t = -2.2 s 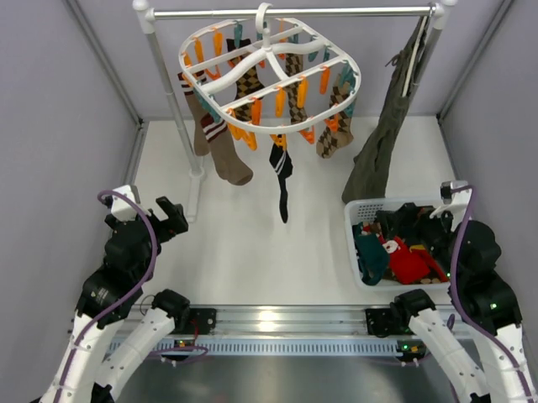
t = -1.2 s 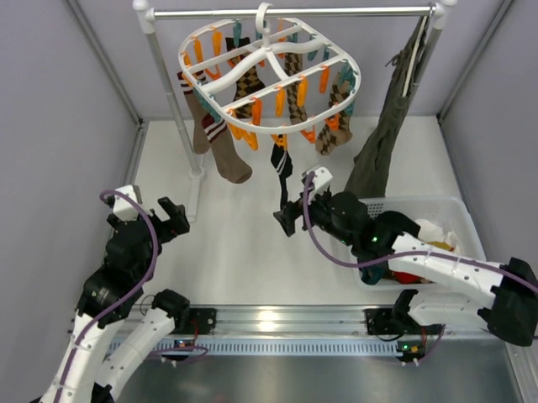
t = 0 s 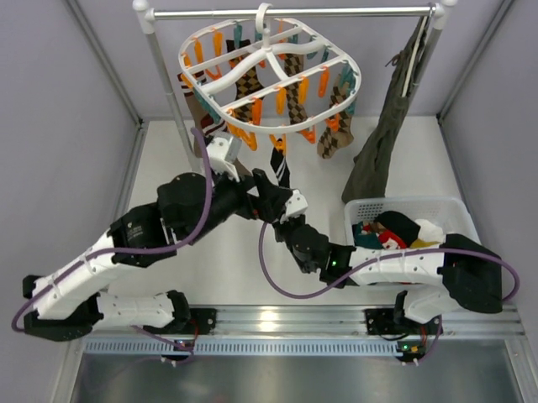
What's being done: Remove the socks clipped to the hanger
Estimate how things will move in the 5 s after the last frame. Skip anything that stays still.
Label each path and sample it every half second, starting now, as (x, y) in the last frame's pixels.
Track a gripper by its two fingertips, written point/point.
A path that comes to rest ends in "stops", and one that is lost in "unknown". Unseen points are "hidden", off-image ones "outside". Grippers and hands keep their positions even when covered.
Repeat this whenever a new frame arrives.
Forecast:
white oval clip hanger: (269, 76) (269, 74) (269, 71) (277, 70) (283, 73) (281, 76) (284, 74) stops
black sock with white stripes: (282, 178) hidden (282, 191) (303, 208) (349, 225) (391, 223) (404, 222) (418, 224) (413, 223) stops
tan sock with maroon striped cuff: (226, 153) (222, 151) (220, 146) (226, 144) (234, 147) (241, 151) (257, 158) (268, 166) (268, 156) (277, 153) (273, 160)
tan sock with maroon striped cuff: (197, 114) (196, 109) (197, 103) (202, 106) (207, 120) (207, 131) (209, 135) (210, 144) (213, 144) (217, 153) (220, 157)
dark brown argyle sock: (246, 81) (249, 78) (250, 71) (253, 74) (249, 87) (237, 93) (233, 99) (228, 107) (223, 101) (223, 113) (221, 109)
tan argyle sock: (296, 90) (297, 89) (297, 86) (299, 85) (298, 91) (287, 93) (280, 88) (276, 96) (269, 91) (266, 92) (263, 89)
tan argyle sock: (337, 119) (337, 120) (337, 120) (342, 116) (347, 114) (345, 110) (341, 101) (339, 100) (332, 95) stops
robot's left gripper: (257, 178)/(289, 188) (259, 148)/(300, 154) (260, 134)/(281, 136) (276, 136)/(285, 138) (281, 152)/(316, 162) (256, 178)/(289, 187) (211, 185)/(245, 187) (183, 192)/(217, 192) (182, 203)/(216, 203) (185, 204)/(219, 204) (201, 173)/(233, 172)
robot's right gripper: (273, 207)/(274, 207) (270, 215)/(270, 215) (269, 220)/(269, 219) (283, 231)/(283, 231) (349, 217)/(350, 217) (394, 216)/(410, 221) (390, 198)/(423, 210) (286, 224)/(310, 209) (258, 193)/(284, 181) (274, 172)/(276, 171) (269, 175)/(270, 175)

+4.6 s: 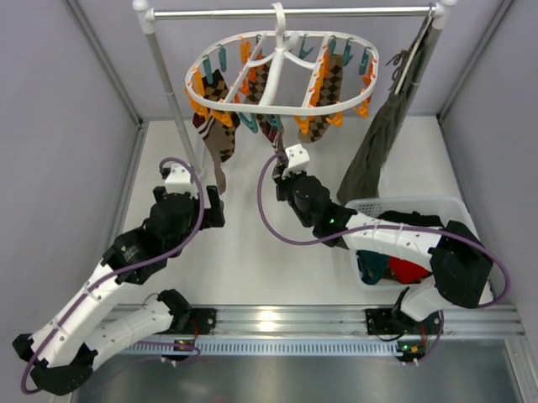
tan sock with maroon striped cuff: (277, 153) (271, 162) (266, 171) (263, 178) (262, 183) (261, 190) (304, 213) (371, 222) (408, 225) (414, 226) (416, 225)
tan sock with maroon striped cuff: (214, 149) (223, 160) (216, 151) (208, 144) (207, 143) (205, 141) (213, 145) (208, 150) (214, 149) stops
dark brown argyle sock: (220, 114) (221, 108) (221, 97) (225, 94) (226, 95) (219, 90) (226, 95) (223, 104) (228, 106) stops
tan argyle sock: (261, 91) (264, 88) (265, 85) (279, 86) (280, 86) (270, 84) (281, 87) (275, 99) (273, 96) stops
tan argyle sock: (324, 99) (331, 90) (332, 87) (342, 95) (341, 98) (335, 91) (340, 93) (335, 104) (337, 99) (335, 100) (332, 101)
robot's left gripper: (188, 203)/(221, 202) (209, 160)/(241, 158) (250, 136)/(284, 141) (248, 131)/(280, 136) (241, 129)/(266, 131) (250, 122)/(263, 123) (256, 123)/(269, 124) (245, 138)/(281, 142) (210, 159)/(246, 162) (188, 177)/(223, 176) (197, 181)/(228, 179)
robot's right gripper: (275, 171)/(275, 171) (263, 183)/(264, 183) (257, 198)/(257, 198) (259, 205)/(260, 204) (257, 208)/(257, 208) (255, 211)/(256, 210) (283, 222)/(283, 222) (374, 205)/(375, 205) (400, 210)/(430, 227) (338, 204)/(361, 197) (329, 230)/(341, 207)

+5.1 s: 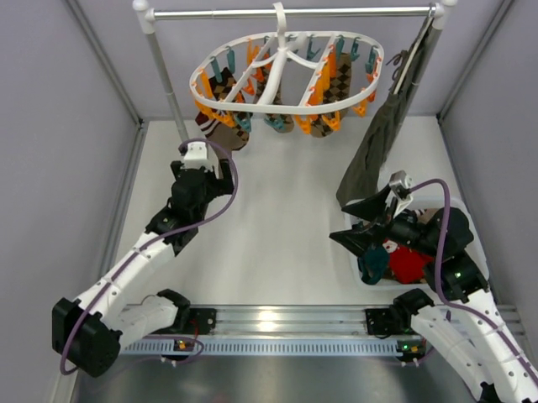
tan sock with maroon striped cuff: (219, 147) (219, 150) (241, 162) (263, 169) (268, 170) (269, 170) (269, 170) hidden hidden hidden hidden
dark brown argyle sock: (230, 107) (223, 107) (226, 119) (218, 142) (219, 144) (220, 143) (218, 147) (217, 144) (221, 150) (219, 141) (217, 148)
tan argyle sock: (272, 96) (269, 98) (268, 99) (246, 103) (242, 102) (240, 102) stops
tan argyle sock: (334, 97) (333, 100) (330, 92) (307, 86) (306, 82) (306, 81) (302, 82) (306, 81) (301, 83) (302, 79) (301, 85)
robot's left gripper: (198, 173)/(229, 171) (225, 164)/(225, 164) (255, 182)/(255, 182) (281, 193)/(281, 193) stops
robot's right gripper: (330, 232)/(342, 208) (330, 232)/(342, 207) (329, 204)/(344, 184) (297, 183)/(319, 166) (268, 141)/(291, 129) (243, 146)/(262, 134) (240, 145)/(260, 131) (230, 156)/(255, 139) (225, 164)/(251, 144) (236, 141)/(259, 126) (233, 150)/(254, 135)

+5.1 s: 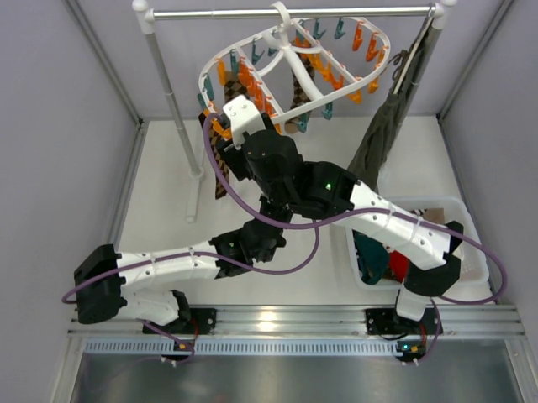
tan sock with maroon striped cuff: hidden hidden hidden hidden (357, 242) (395, 240) (395, 241) (390, 243) stops
dark brown argyle sock: (218, 153) (220, 145) (217, 142) (215, 148) (214, 145) (216, 144) (213, 143) (215, 138) (211, 136) (214, 137) (251, 156)
robot's left gripper: (285, 193)/(285, 193) (288, 193)/(288, 193) (290, 193)/(290, 193) (308, 213)/(308, 213) (353, 244)/(353, 244) (400, 230)/(417, 256) (329, 215)/(355, 236) (227, 186)/(256, 187) (214, 163)/(234, 163) (234, 161)/(234, 161) (271, 197)/(271, 197)
robot's right gripper: (235, 151)/(256, 136) (242, 142)/(262, 130) (247, 131)/(253, 127) (232, 153)/(260, 135) (302, 182)/(336, 156) (368, 182)/(403, 165) (360, 189)/(397, 175) (340, 193)/(375, 178) (323, 207)/(355, 184) (305, 200)/(335, 178) (289, 186)/(319, 162)

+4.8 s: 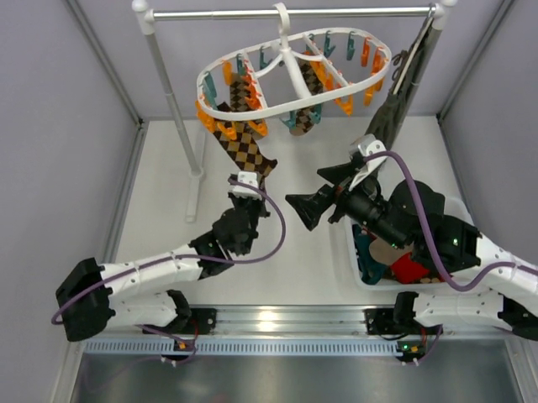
dark brown argyle sock: (243, 149) (268, 171) (290, 188) hidden hidden hidden hidden (321, 241) (312, 255) (337, 260) (380, 248)
tan argyle sock: (243, 106) (229, 130) (231, 146) (245, 151) (236, 147) (243, 151) (245, 154) (245, 156) (239, 149) (235, 149) (228, 141)
tan argyle sock: (308, 94) (268, 98) (236, 94) (230, 97) (224, 95) (227, 97) (234, 108) (237, 113) (230, 100) (240, 109) (246, 105)
robot's left gripper: (261, 182)/(261, 182) (291, 211)/(291, 211) (300, 219)/(300, 219) (316, 224)/(316, 224) (325, 222)/(325, 222) (332, 223)/(332, 223) (331, 232)/(331, 232) (315, 237)/(315, 237) (308, 248)/(308, 248) (330, 258)/(330, 258) (402, 249)/(402, 249)
robot's right gripper: (289, 193)/(318, 169) (287, 179)/(316, 157) (273, 176)/(300, 160) (279, 159)/(304, 151) (287, 145)/(311, 138) (299, 141)/(315, 137) (294, 136)/(301, 135) (270, 161)/(309, 146) (310, 207)/(342, 187) (357, 200)/(388, 187) (405, 188)/(431, 181)

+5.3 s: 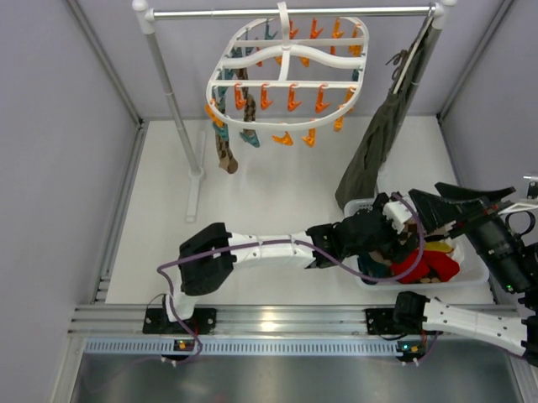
dark brown argyle sock: (405, 237) (396, 236) (390, 235) stops
tan argyle sock: (224, 134) (224, 132) (223, 127) (224, 119) (225, 116) (229, 140) (263, 168) (300, 178) (306, 179) (292, 177) (289, 185)
tan argyle sock: (247, 99) (255, 97) (262, 95) (268, 94) (272, 92) (267, 104) (235, 126) (219, 144) (236, 154) (218, 142) (234, 143)
robot's left gripper: (400, 217)/(421, 244) (327, 215)/(354, 236) (220, 180)/(249, 181) (214, 141)/(241, 144) (231, 126)/(231, 126) (230, 160)/(231, 160) (268, 196)/(268, 196) (304, 206)/(304, 206) (316, 205)/(317, 206) (301, 203)/(301, 203) (297, 205)/(297, 205)
robot's right gripper: (413, 188)/(438, 182) (378, 192)/(409, 183) (338, 201)/(368, 186) (311, 211)/(339, 189) (304, 212)/(332, 187) (311, 209)/(338, 185) (327, 204)/(351, 180) (300, 172)/(331, 156) (301, 159)/(328, 149) (269, 154)/(289, 144) (267, 144)/(289, 137)

